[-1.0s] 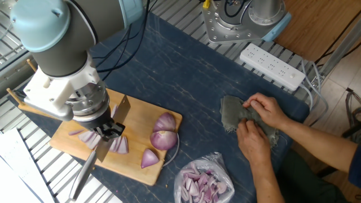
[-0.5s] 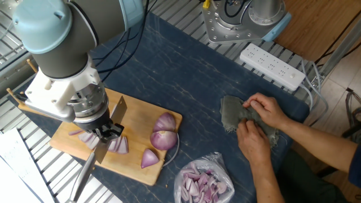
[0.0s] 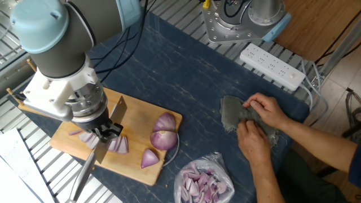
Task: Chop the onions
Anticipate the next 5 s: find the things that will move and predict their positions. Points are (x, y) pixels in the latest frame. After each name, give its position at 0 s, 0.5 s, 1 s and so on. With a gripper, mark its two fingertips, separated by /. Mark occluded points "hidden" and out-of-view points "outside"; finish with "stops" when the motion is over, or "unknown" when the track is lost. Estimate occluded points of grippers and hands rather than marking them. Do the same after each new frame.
steel cleaver: (102, 144) (102, 145) (103, 146) (104, 148) (103, 145) (99, 136) (100, 138) (107, 143) (113, 147) (114, 150) (115, 153)
thin red onion slice: (113, 144) (113, 144) (114, 144) (115, 144) (116, 140) (118, 122) (119, 122) hidden hidden hidden hidden
gripper: (107, 140)/(106, 140) (107, 141)/(106, 140) (107, 142)/(107, 142) (108, 143)/(108, 143) (109, 139)/(109, 139) (100, 129)/(100, 128) (103, 131)/(103, 131) (113, 139)/(113, 139) (116, 141)/(116, 141) (118, 145)/(118, 145) (118, 148)/(118, 148)

